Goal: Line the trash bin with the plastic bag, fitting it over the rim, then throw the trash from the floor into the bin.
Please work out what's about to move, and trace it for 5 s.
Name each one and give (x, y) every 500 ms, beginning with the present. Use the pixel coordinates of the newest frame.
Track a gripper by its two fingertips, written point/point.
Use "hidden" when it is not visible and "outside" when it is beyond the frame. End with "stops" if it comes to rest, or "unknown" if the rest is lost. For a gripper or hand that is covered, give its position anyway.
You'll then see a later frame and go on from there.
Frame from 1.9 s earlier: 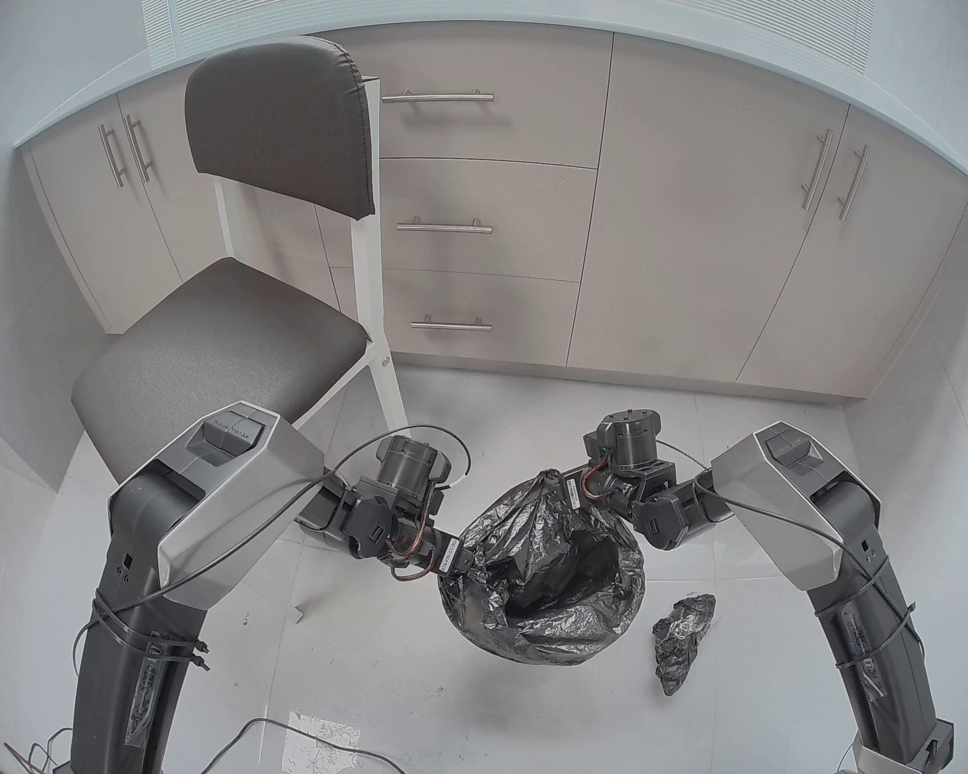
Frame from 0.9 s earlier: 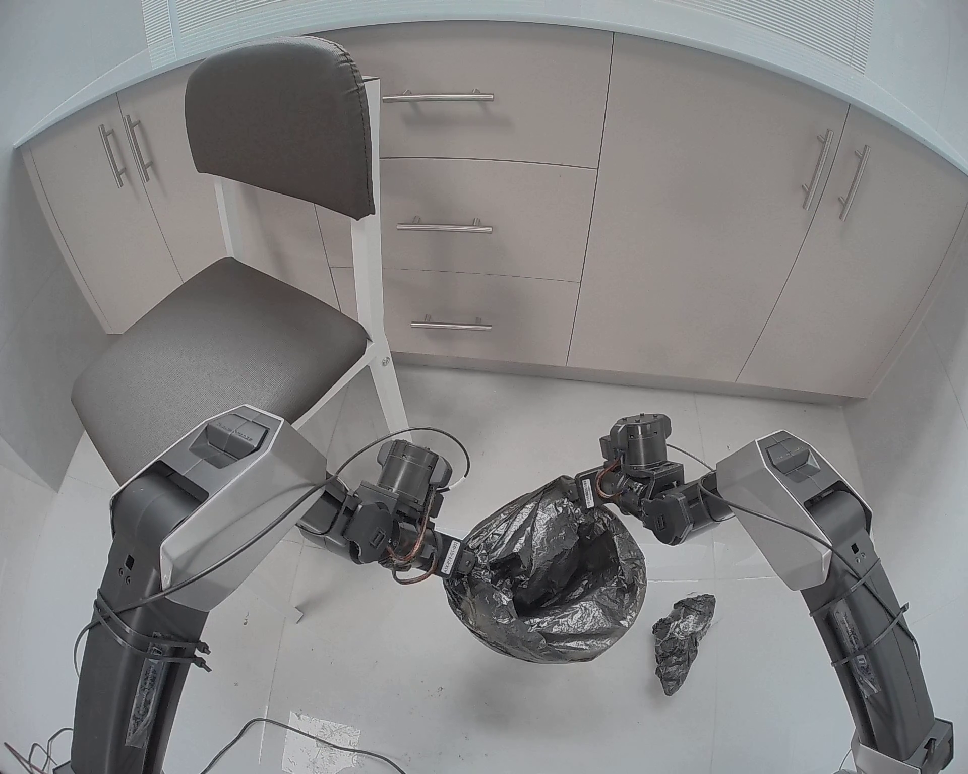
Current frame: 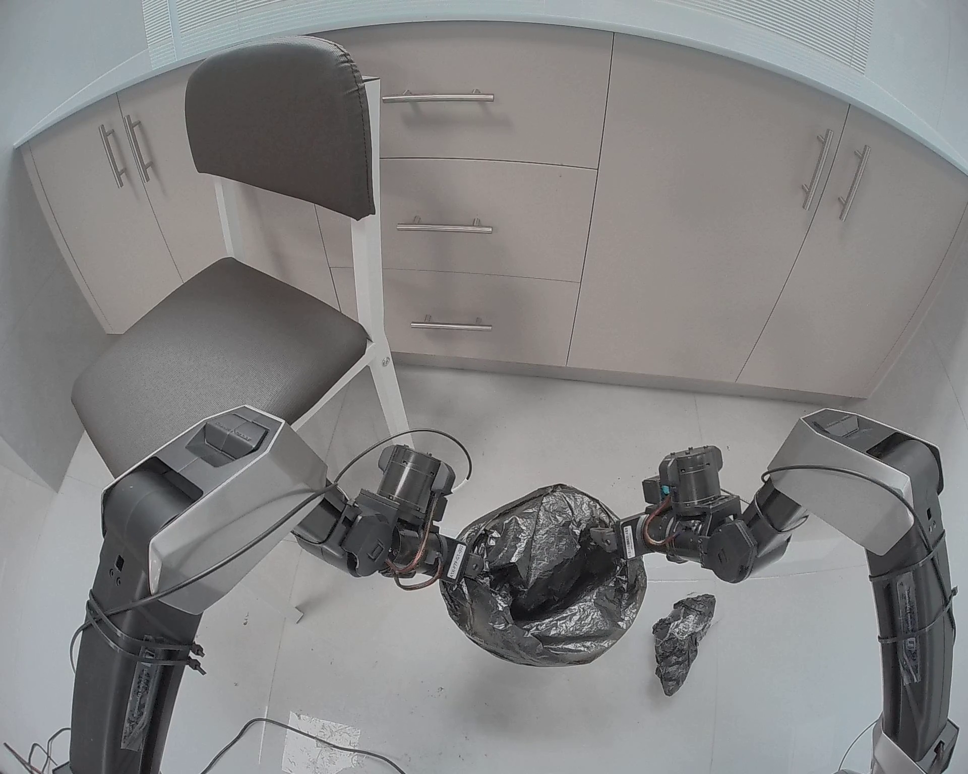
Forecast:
crumpled black plastic trash: (681, 641) (681, 641) (681, 641) (681, 641) (681, 641) (681, 641) (682, 650) (683, 653) (684, 654) (680, 659) (679, 661)
robot's left gripper: (416, 542)/(479, 564) (433, 550)/(498, 572) (435, 568)/(505, 582) (387, 594)/(460, 595) (360, 599)/(421, 586) (352, 616)/(406, 603) (351, 627)/(406, 616) (354, 628)/(409, 618) stops
robot's right gripper: (596, 530)/(652, 511) (609, 539)/(665, 527) (611, 519)/(667, 518) (673, 439)/(720, 461) (671, 422)/(715, 449) (681, 567)/(727, 581) (680, 629)/(729, 635) (666, 614)/(714, 617) (658, 609)/(705, 610) (662, 628)/(710, 623) (662, 628)/(711, 622)

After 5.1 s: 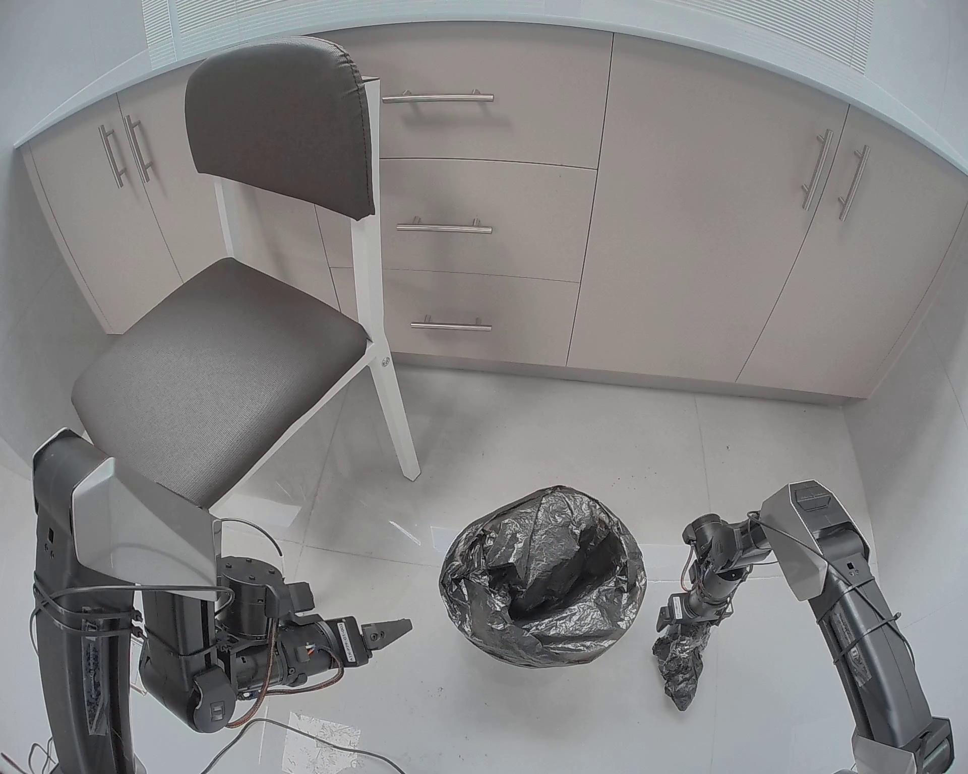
crumpled black plastic trash: (679, 661) (679, 661) (686, 685) (693, 709) (715, 711) (732, 667) (717, 630) (665, 605) (610, 593) (579, 587) (570, 581)
robot's left gripper: (353, 632)/(408, 625) (353, 632)/(408, 625) (353, 632)/(408, 625) (353, 633)/(409, 626) (353, 633)/(408, 626) (353, 634)/(409, 627) (352, 635)/(408, 629) (337, 608)/(396, 599) (304, 563)/(373, 559) (322, 573)/(395, 581) (322, 571)/(395, 580)
robot's right gripper: (662, 628)/(711, 622) (662, 629)/(711, 622) (687, 625)/(690, 625) (694, 658)/(696, 658) (729, 680)/(732, 680) (756, 611)/(760, 610) (719, 573)/(723, 572) (665, 543)/(669, 541) (592, 522)/(596, 521) (563, 508)/(567, 506) (552, 511)/(555, 509)

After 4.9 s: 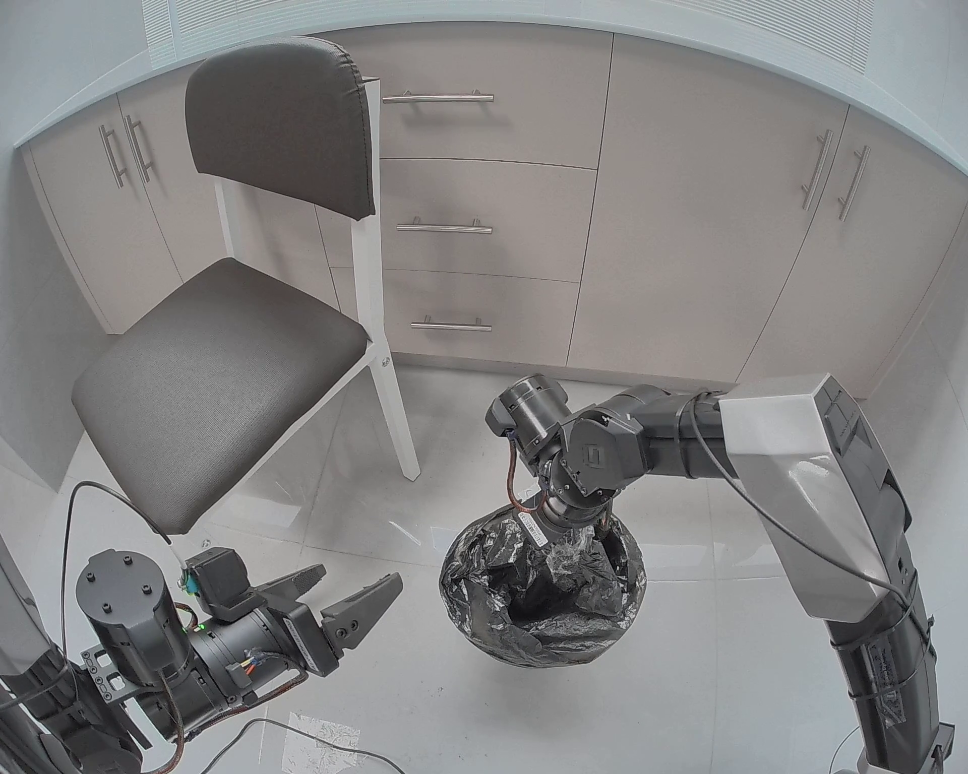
robot's right gripper: (555, 513)/(559, 510) (551, 521)/(554, 518) (548, 548)/(551, 546) (548, 562)/(551, 559) (549, 571)/(552, 568) (530, 586)/(572, 553) (522, 586)/(576, 543) (519, 563)/(578, 522) (544, 539)/(549, 536) (543, 541)/(546, 539) (550, 555)/(553, 553)

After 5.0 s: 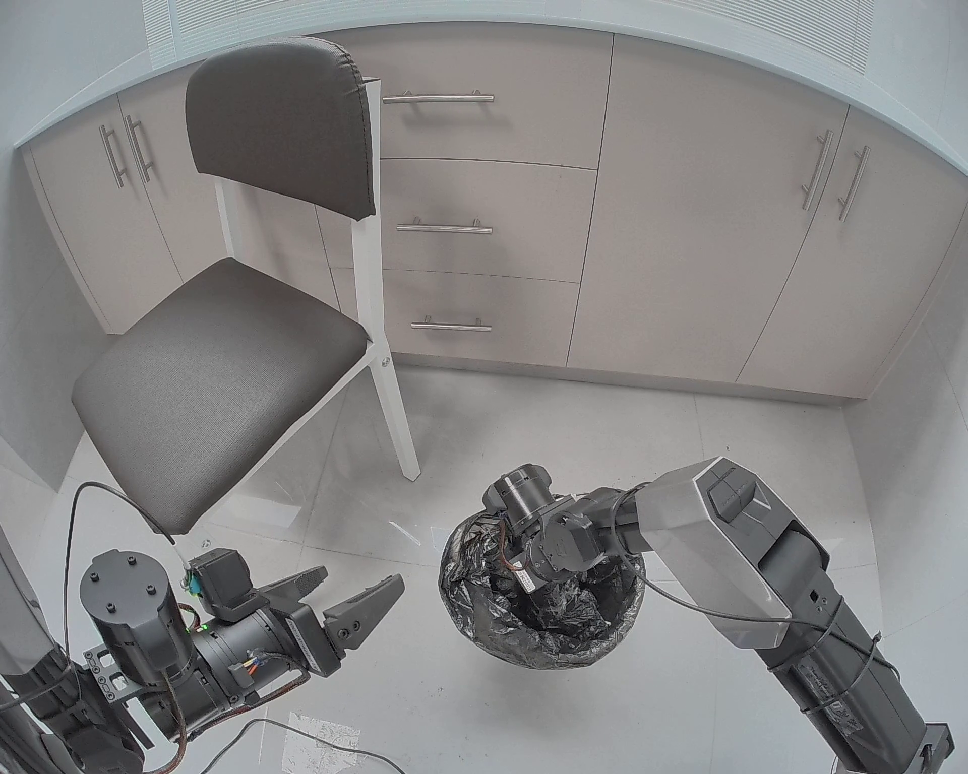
robot's right gripper: (550, 555)/(553, 553) (553, 566)/(555, 564) (557, 574)/(560, 573) (554, 569)/(556, 568) (534, 577)/(537, 576) (542, 593)/(545, 592) (554, 604)/(557, 603) (565, 615)/(567, 614) (567, 615)/(570, 613) (548, 567)/(551, 566) (534, 512)/(537, 510)

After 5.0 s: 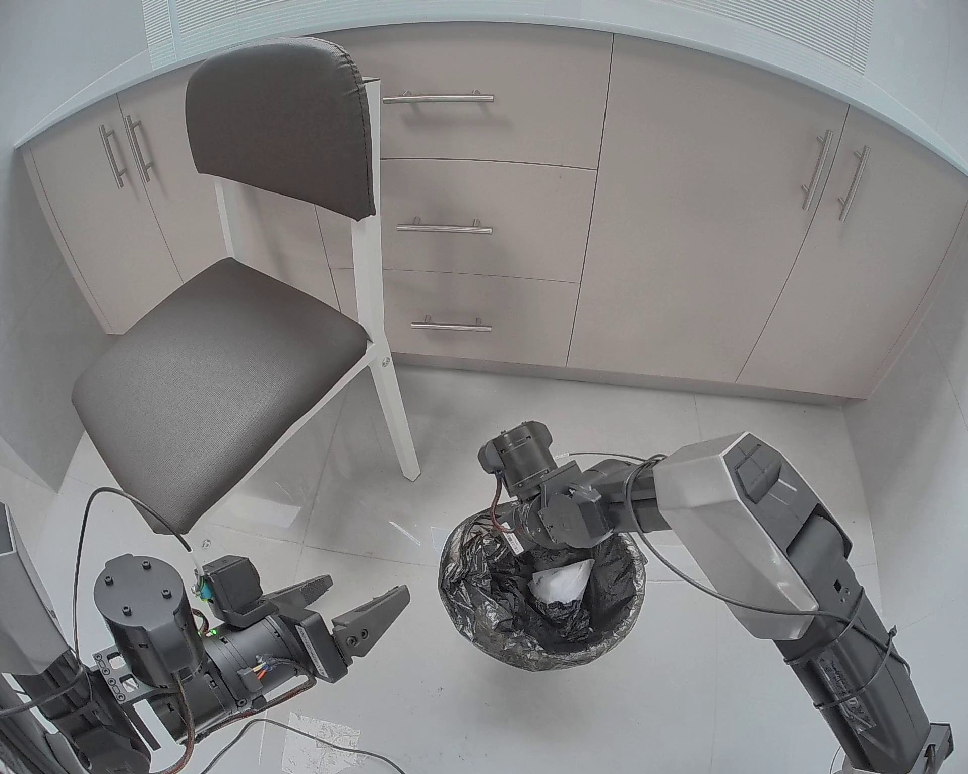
robot's left gripper: (329, 582)/(403, 592) (329, 582)/(403, 592) (317, 563)/(393, 577) (140, 455)/(230, 477) (11, 504)/(85, 523) outside/(2, 613) outside/(52, 655) (37, 648)/(107, 684) stops
robot's right gripper: (534, 512)/(537, 510) (528, 443)/(531, 440) (607, 389)/(610, 384) (872, 334)/(874, 330) outside outside stops

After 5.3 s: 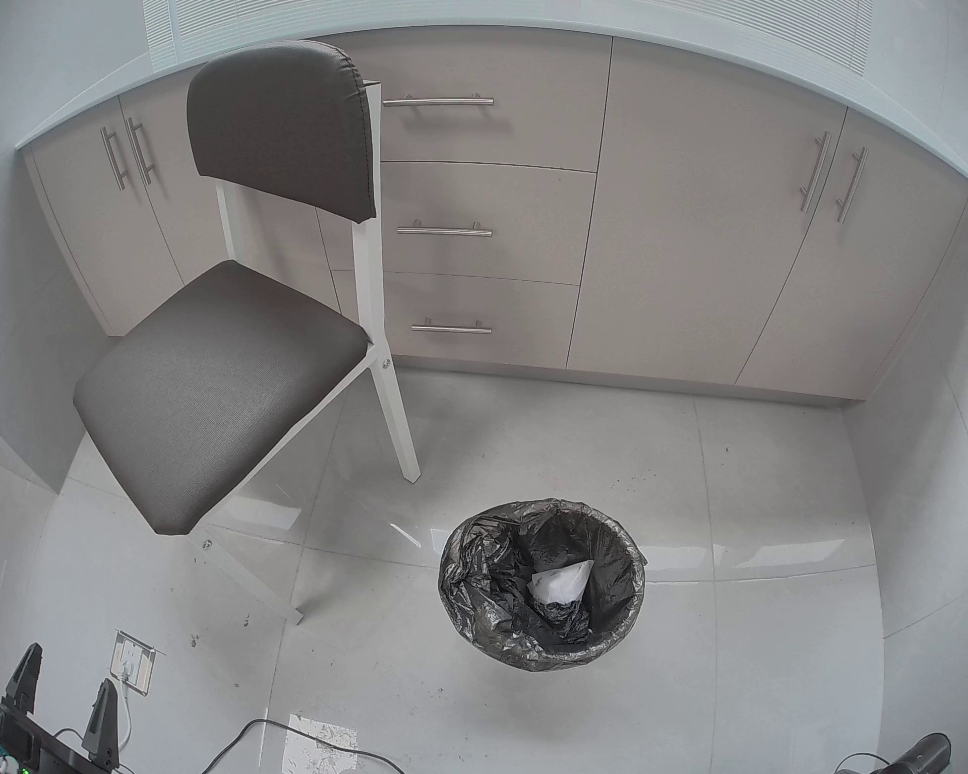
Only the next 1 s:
robot's right gripper: outside outside (951, 621)/(953, 620)

